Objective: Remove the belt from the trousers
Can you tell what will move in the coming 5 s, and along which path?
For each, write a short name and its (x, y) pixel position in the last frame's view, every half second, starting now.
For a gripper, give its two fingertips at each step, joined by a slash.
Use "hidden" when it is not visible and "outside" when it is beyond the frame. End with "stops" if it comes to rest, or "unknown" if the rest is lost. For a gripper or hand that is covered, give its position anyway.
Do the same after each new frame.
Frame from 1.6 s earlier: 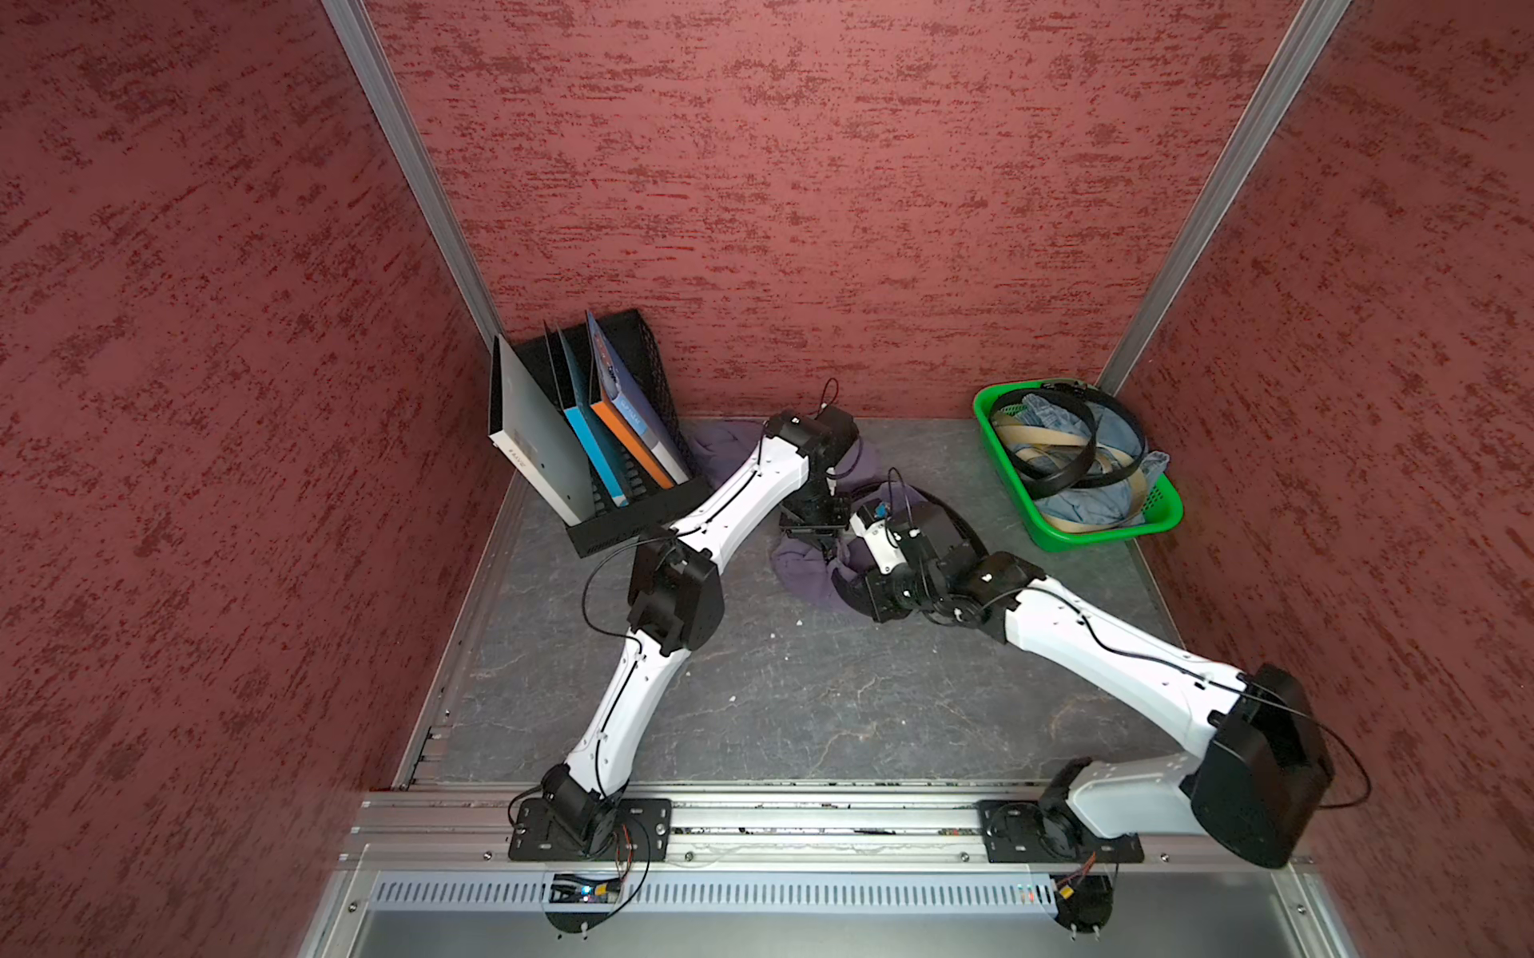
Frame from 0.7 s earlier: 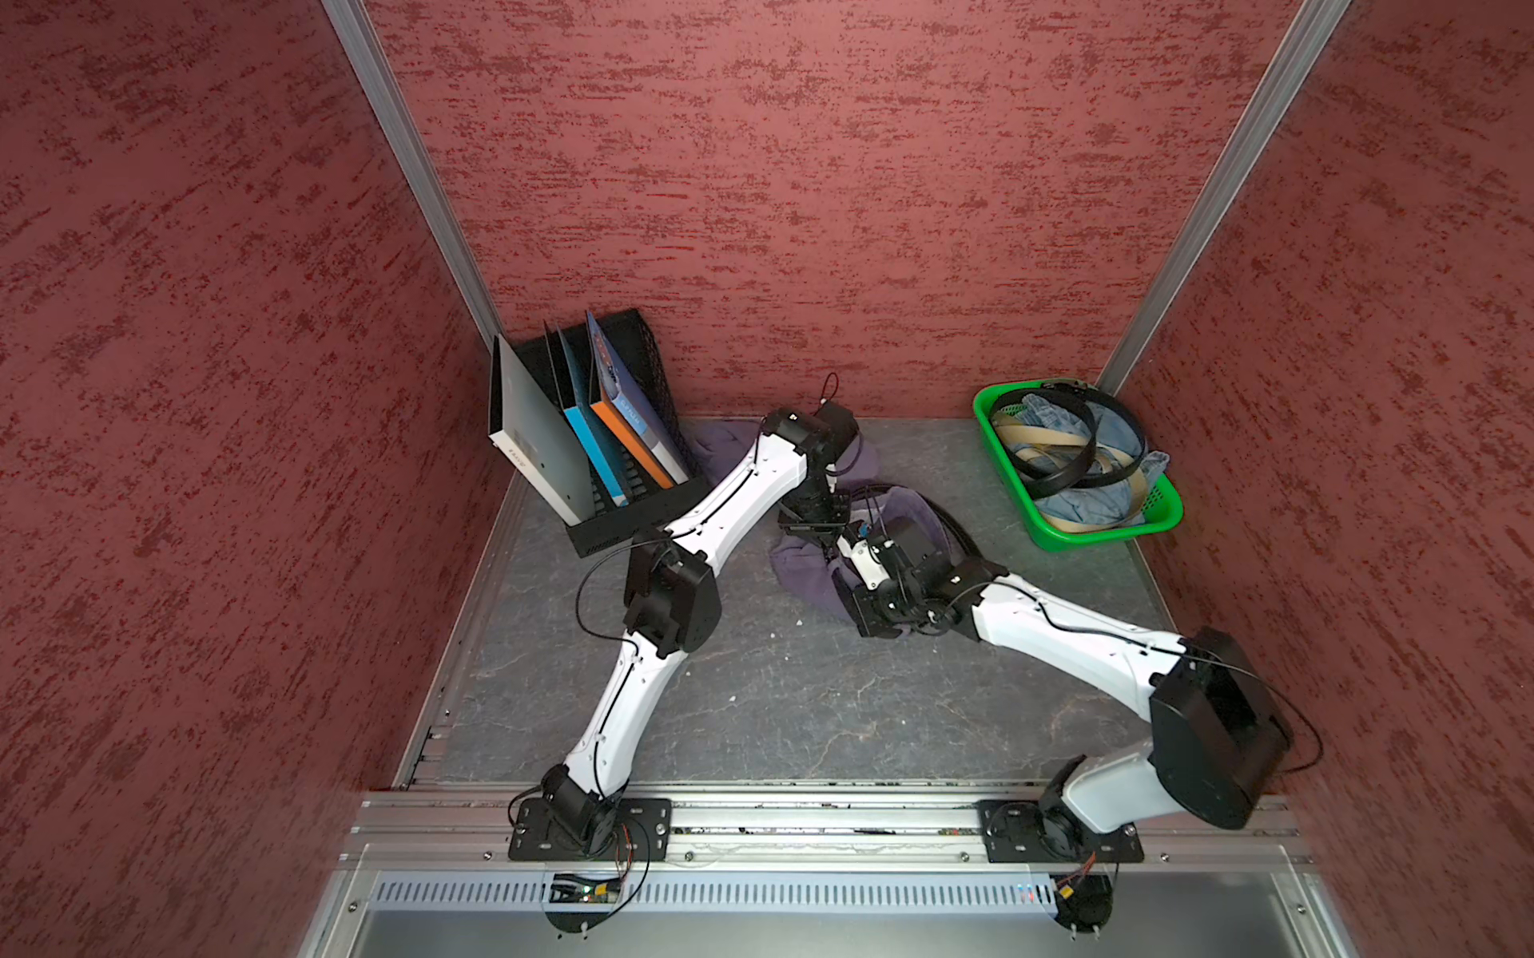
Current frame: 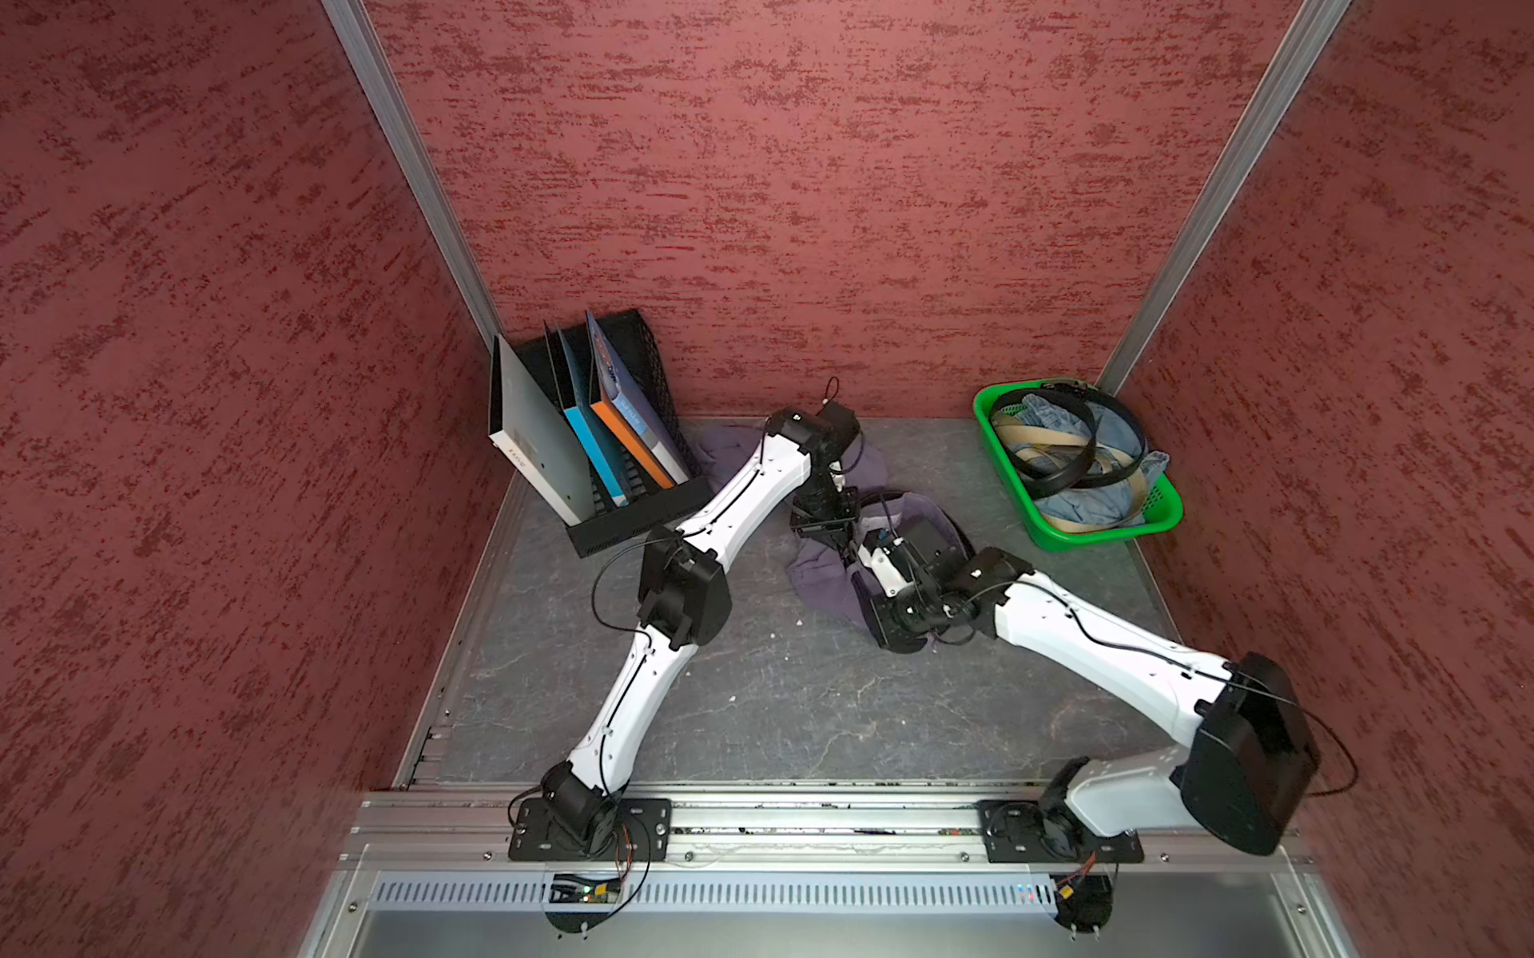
black belt: (904, 556) (908, 553) (918, 550) (923, 551) (911, 559) (908, 566) (901, 570) (884, 573) (888, 585) (902, 584) (898, 570)
robot's left gripper: (839, 545)/(844, 545) (823, 544)/(828, 543) (834, 532)/(838, 531) (859, 530)/(863, 529) (834, 534)/(838, 534) (838, 536)/(842, 536) (839, 525)/(843, 524) (821, 538)/(826, 538) (812, 575)/(816, 574) (845, 555)/(848, 553) (825, 565)/(838, 555)
robot's right gripper: (873, 630)/(875, 629) (895, 661)/(897, 661) (948, 630)/(951, 630) (971, 625)/(974, 626) (868, 609)/(908, 603) (860, 608)/(861, 608) (875, 626)/(877, 626) (870, 651)/(884, 650) (895, 623)/(901, 623) (915, 611)/(926, 611) (883, 598)/(901, 596)

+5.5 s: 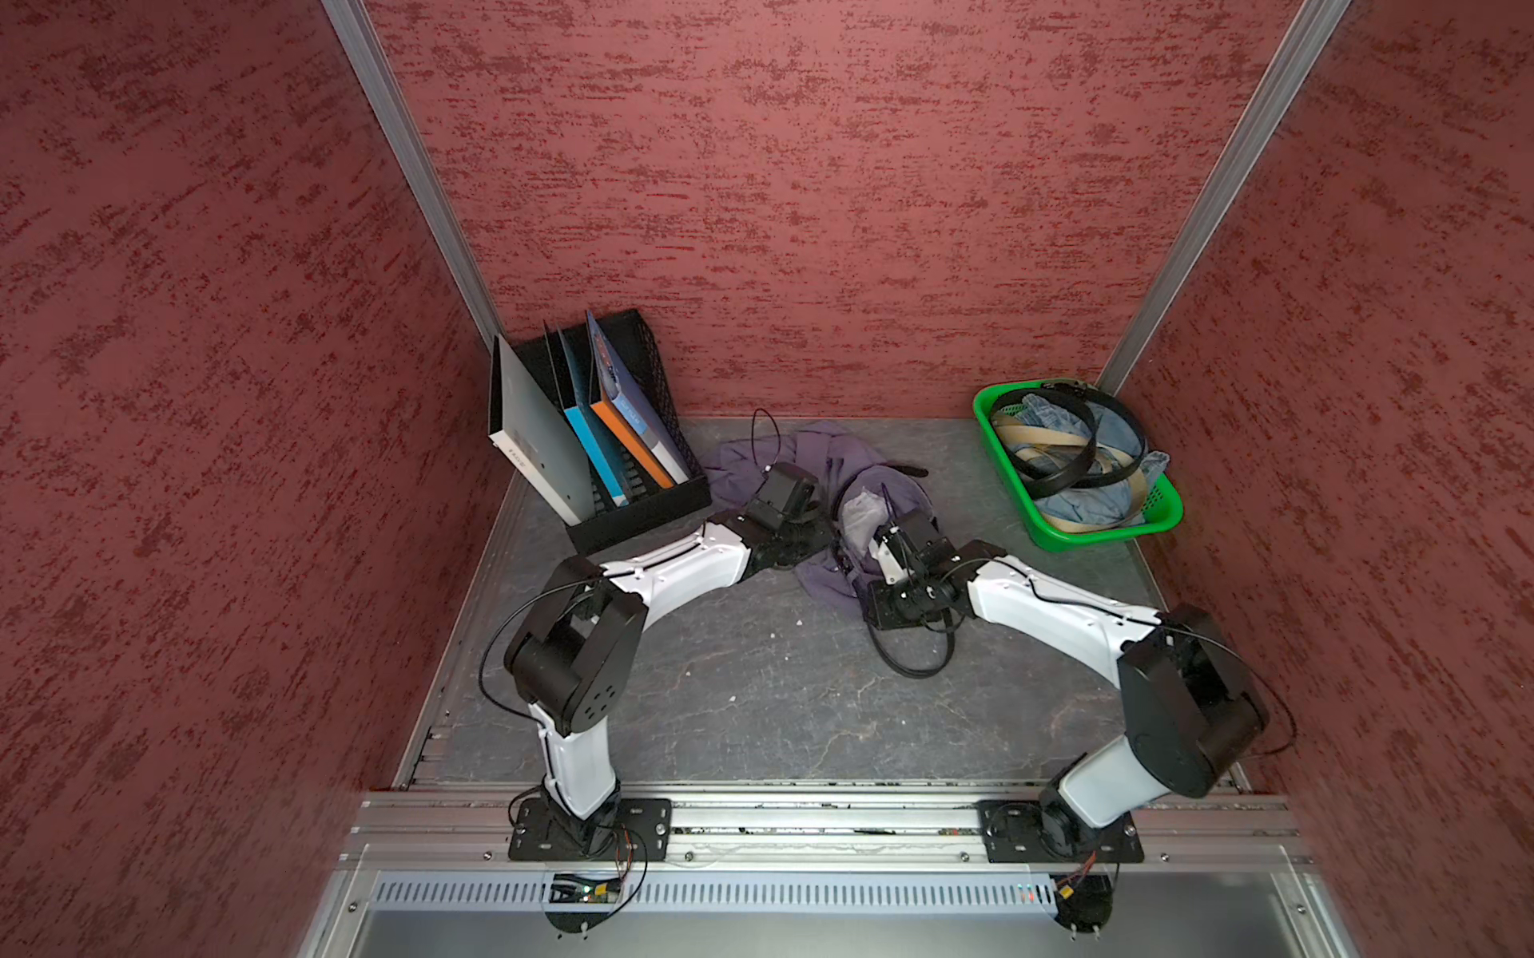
robot's left gripper: (824, 537)/(833, 532) (844, 568)/(853, 564) (858, 553)/(870, 550) (837, 588)/(848, 585) (844, 576)/(859, 573) (841, 577)/(859, 574) (840, 576)/(857, 573) (844, 574)/(856, 572) stops
robot's right gripper: (866, 616)/(883, 614) (867, 574)/(879, 574) (872, 569)/(884, 570) (866, 566)/(875, 567) (870, 560)/(879, 561) (879, 563)/(891, 564) (884, 560)/(895, 562) (885, 560)/(896, 562) (885, 560)/(896, 562) (879, 573)/(893, 574) (880, 643)/(898, 641)

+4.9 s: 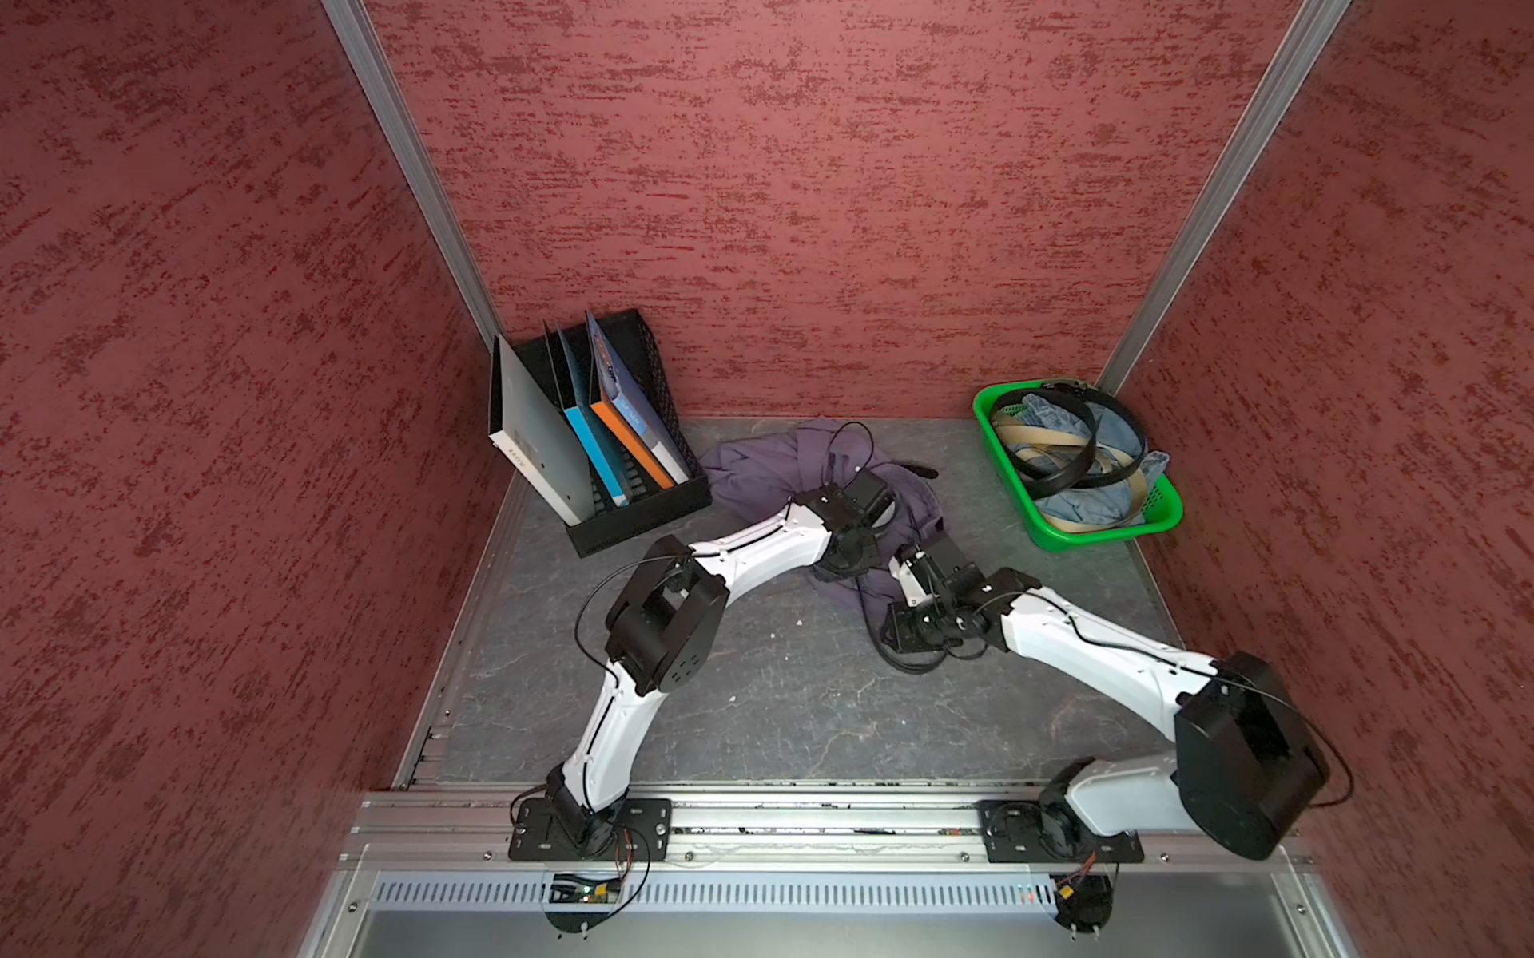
black belt: (899, 570) (899, 570) (899, 570) (899, 570) (899, 570) (913, 580) (920, 599) (914, 599) (907, 599) (916, 602) (929, 606)
robot's left gripper: (850, 567)/(855, 565) (850, 567)/(855, 565) (850, 566)/(855, 565) (849, 567)/(854, 565) (851, 563)/(855, 562) (861, 556)/(866, 554) (856, 556)/(860, 555) (851, 550)/(855, 549) (854, 549)/(857, 548) (854, 547)/(858, 546) (865, 537)/(869, 536)
robot's right gripper: (881, 638)/(899, 636) (873, 642)/(891, 640) (868, 639)/(885, 638) (858, 615)/(871, 615) (865, 613)/(866, 613) (886, 633)/(888, 632) (905, 670)/(907, 670) (912, 678)/(941, 683) (851, 617)/(880, 617) (856, 616)/(858, 616) (883, 638)/(885, 638)

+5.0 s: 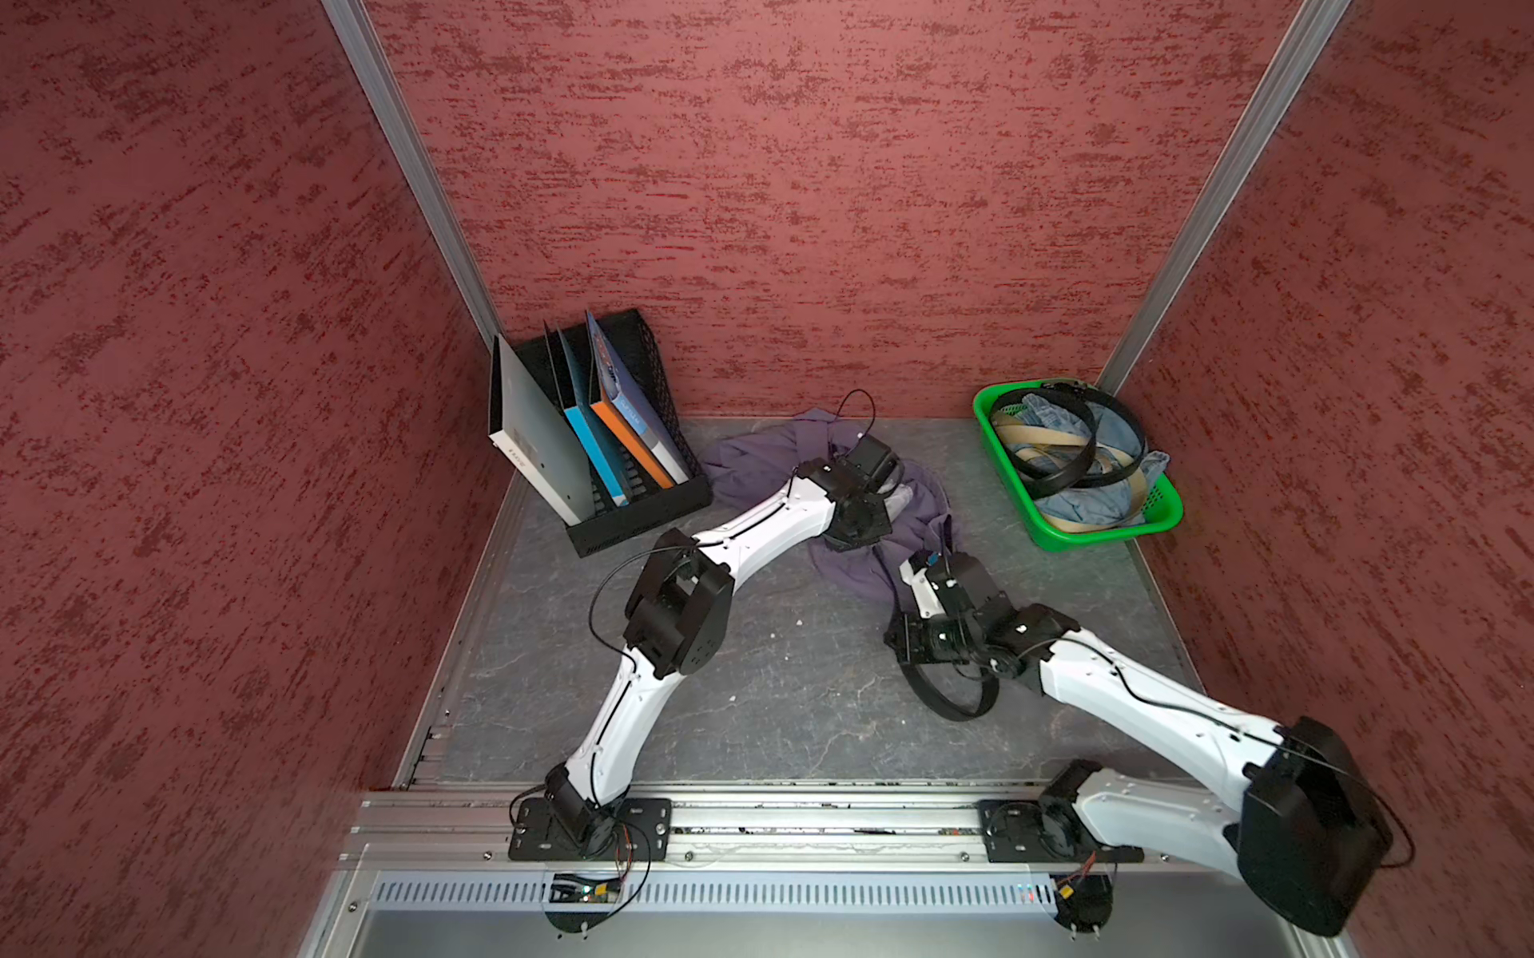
black belt: (930, 606) (931, 623) (919, 635) (870, 606) stops
robot's left gripper: (865, 537)/(869, 536) (849, 523)/(853, 521) (840, 520)/(844, 519) (826, 523)/(833, 521) (862, 500)/(877, 493) (832, 513)/(847, 511) (831, 519)/(846, 519) (851, 489)/(866, 489) (845, 514)/(859, 515) stops
robot's right gripper: (885, 641)/(887, 641) (904, 700)/(907, 700) (897, 715)/(921, 714) (902, 567)/(944, 571) (926, 527)/(968, 537) (888, 505)/(918, 511) (887, 487)/(913, 493) (886, 498)/(906, 503) (886, 494)/(905, 499) (884, 495)/(902, 500) (880, 502)/(895, 507)

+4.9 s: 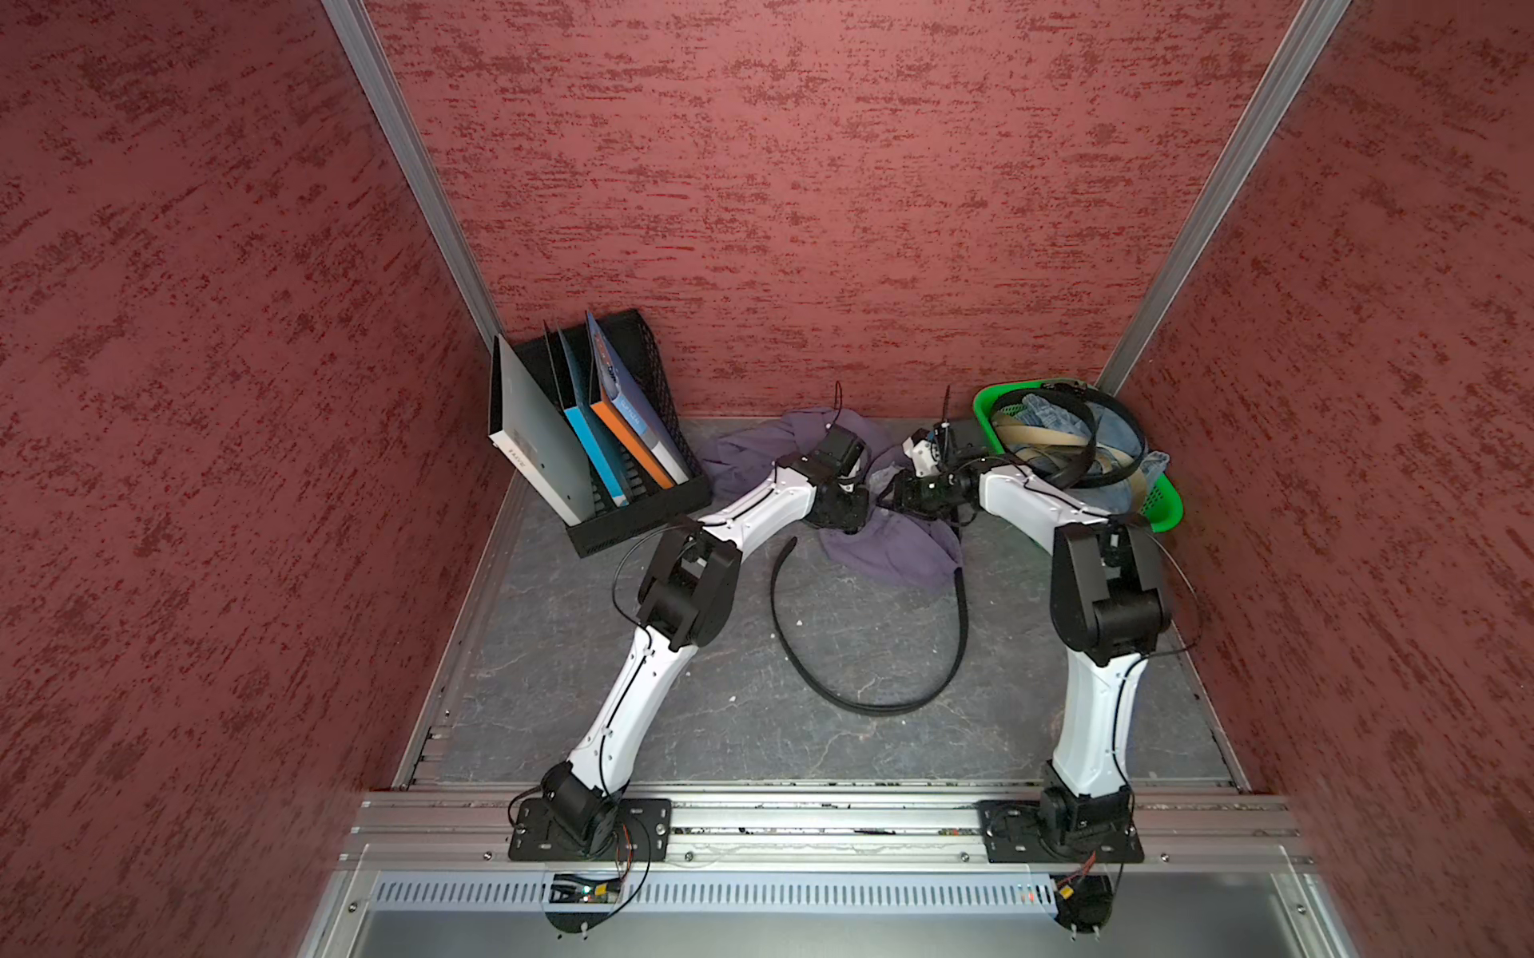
black belt: (870, 606) (870, 606) (868, 599) (868, 577) (861, 503) (799, 463) (690, 436) (499, 424) (443, 587) (620, 578) (738, 578)
robot's left gripper: (853, 521)/(859, 521) (854, 512)/(861, 512) (861, 509)/(868, 509) (867, 507)/(874, 507) (739, 451)/(747, 450) (525, 484)/(536, 479) (292, 512)/(307, 501) outside outside (308, 317)/(326, 309) (740, 375)/(750, 374)
robot's right gripper: (881, 500)/(897, 505) (867, 497)/(879, 500) (873, 476)/(874, 476) (912, 430)/(913, 430) (928, 410)/(930, 410) (951, 428)/(952, 429) (992, 449)/(993, 450) (986, 462)/(987, 463) (1028, 521)/(1029, 522) (942, 462)/(962, 469) (964, 456)/(1014, 474)

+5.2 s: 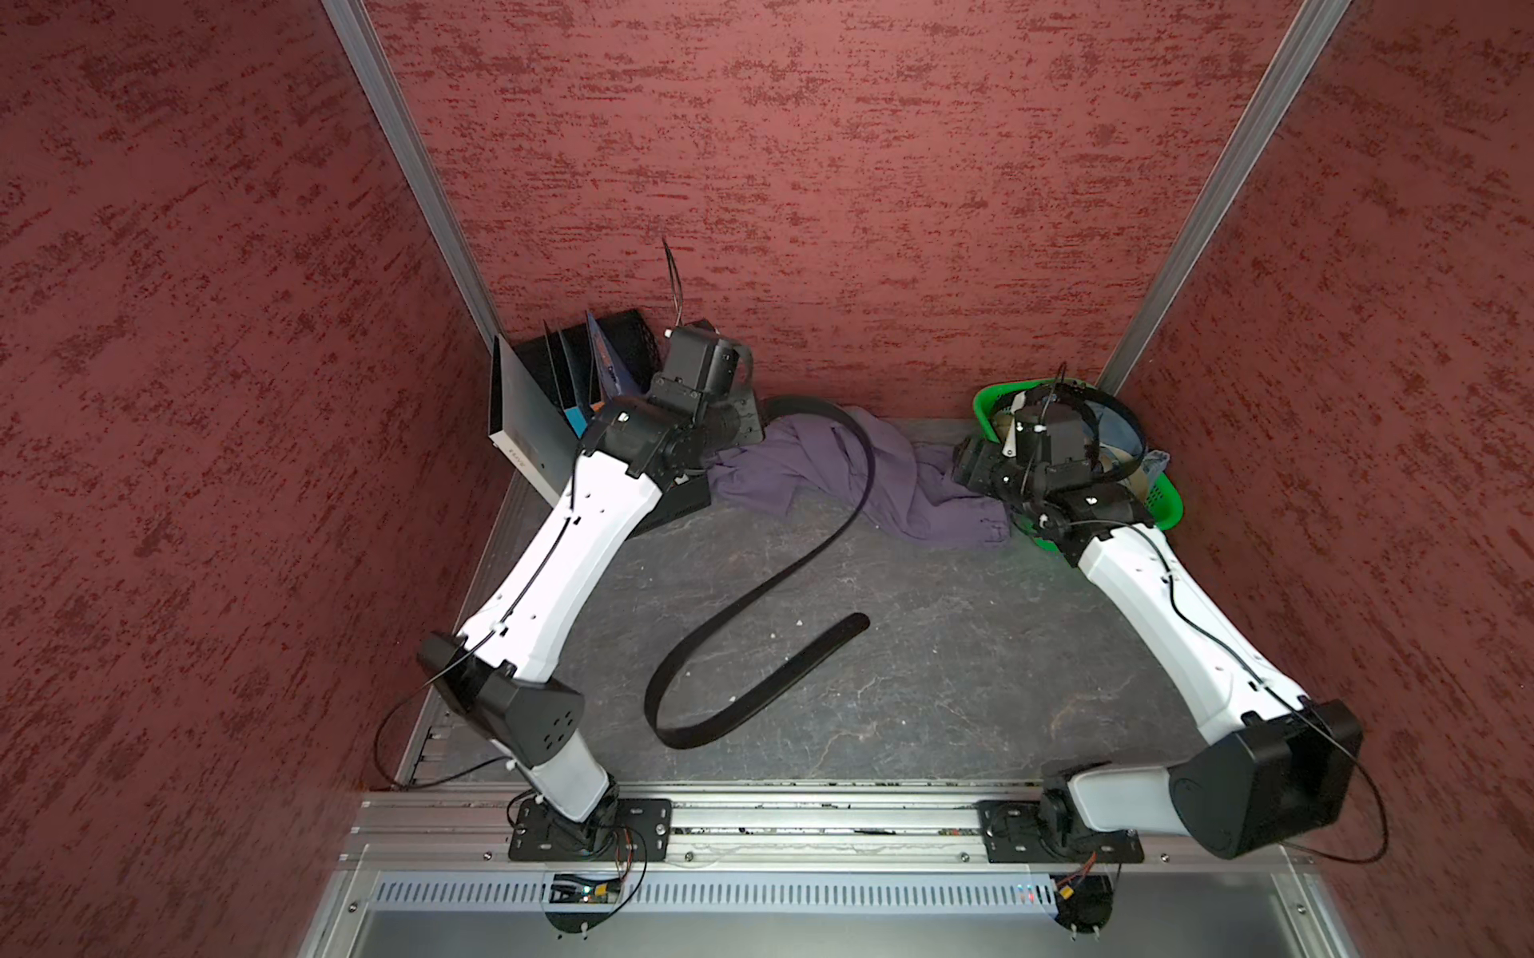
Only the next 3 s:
black belt: (767, 580) (757, 611) (774, 690) (786, 695) stops
robot's left gripper: (741, 416)/(749, 415) (785, 483)/(797, 480) (683, 490)/(738, 478) (585, 524)/(643, 508) (583, 523)/(639, 512) (597, 547)/(652, 541) (603, 533)/(657, 530)
robot's right gripper: (955, 452)/(1003, 467) (934, 513)/(982, 522) (966, 514)/(1030, 526) (978, 537)/(1039, 533) (976, 530)/(1034, 531) (967, 551)/(1022, 548) (963, 541)/(1019, 537)

